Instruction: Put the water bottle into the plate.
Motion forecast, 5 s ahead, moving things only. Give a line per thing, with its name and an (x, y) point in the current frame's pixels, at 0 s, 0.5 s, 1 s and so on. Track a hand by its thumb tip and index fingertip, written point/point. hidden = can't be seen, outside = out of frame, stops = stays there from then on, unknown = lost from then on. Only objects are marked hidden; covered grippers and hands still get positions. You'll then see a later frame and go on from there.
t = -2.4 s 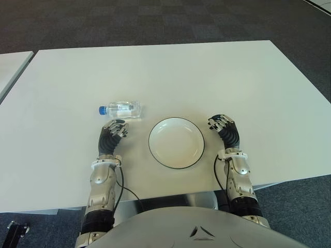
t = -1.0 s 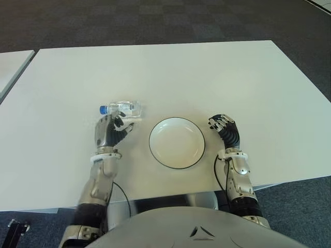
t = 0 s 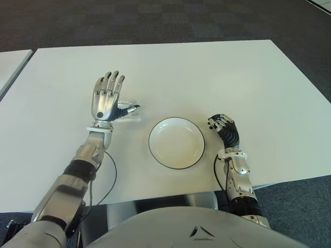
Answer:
clear water bottle with blue cap: (122, 110) (122, 110) (122, 110) (122, 110) (121, 109) (116, 109) (110, 108) stops
left robot hand: (139, 106)/(124, 76) (141, 107)/(130, 79) (143, 112)/(135, 86) (142, 117)/(136, 94) (141, 115)/(134, 96) (136, 111)/(127, 96) (130, 108)/(119, 95) (129, 110)/(118, 95) (129, 111)/(117, 95) (127, 112)/(116, 94) (126, 113)/(114, 95)

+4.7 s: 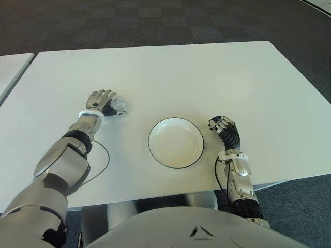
clear water bottle with blue cap: (110, 107) (109, 107) (107, 107) (107, 107) (109, 106) (115, 103) (125, 89) (139, 86) (156, 98) (174, 120) (179, 135)
left robot hand: (127, 113)/(116, 94) (126, 113)/(113, 96) (125, 110)/(110, 97) (125, 109)/(109, 96) (126, 107)/(110, 96) (133, 105)/(119, 93) (142, 92)/(129, 76) (156, 94)/(145, 72) (172, 111)/(165, 85) (188, 138)/(188, 109) (190, 154)/(195, 125)

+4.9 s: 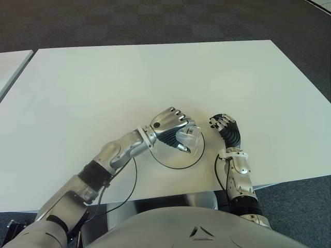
clear water bottle with blue cap: (179, 133) (179, 143) (179, 147) (179, 146) (180, 146) (179, 146) (178, 146) (178, 145) (179, 143) (179, 141) (180, 139)
left robot hand: (190, 152)/(195, 123) (188, 162)/(195, 135) (188, 167)/(195, 141) (188, 166)/(196, 140) (187, 166)/(202, 140) (186, 166)/(203, 138) (186, 165)/(204, 136) (186, 165)/(204, 136) (188, 162)/(206, 131) (190, 161)/(206, 128) (190, 159)/(206, 126)

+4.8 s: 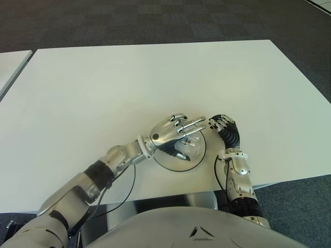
clear water bottle with blue cap: (179, 139) (180, 138) (180, 138) (179, 137) (177, 136) (175, 136) (173, 136) (173, 136) (173, 136) (173, 136) (171, 137)
left robot hand: (190, 160)/(206, 127) (191, 158)/(206, 124) (192, 158)/(205, 124) (192, 158)/(205, 123) (190, 156)/(203, 122) (187, 155)/(200, 123) (184, 156)/(199, 126) (183, 155)/(195, 128) (184, 155)/(190, 131) (184, 155)/(190, 130) (183, 156)/(197, 127)

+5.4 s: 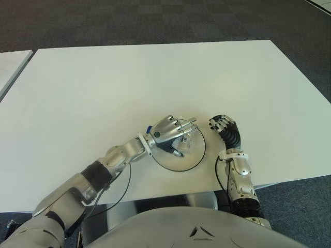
clear water bottle with blue cap: (171, 137) (172, 137) (174, 137) (174, 135) (173, 132) (173, 131) (173, 130) (174, 129) stops
left robot hand: (183, 157)/(197, 127) (184, 156)/(198, 127) (184, 156)/(200, 127) (184, 152)/(195, 127) (183, 147)/(189, 128) (182, 144)/(186, 129) (182, 144)/(186, 129) (181, 143)/(190, 125) (180, 137)/(191, 109) (178, 125)/(176, 90) (169, 114)/(151, 80)

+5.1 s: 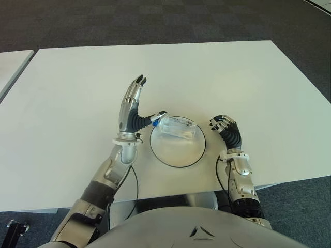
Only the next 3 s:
left robot hand: (167, 112)/(146, 79) (144, 109)/(117, 87) (119, 118)/(100, 110) (121, 123)/(110, 116) (123, 127)/(119, 121) (125, 125)/(122, 121) (127, 124)/(125, 121)

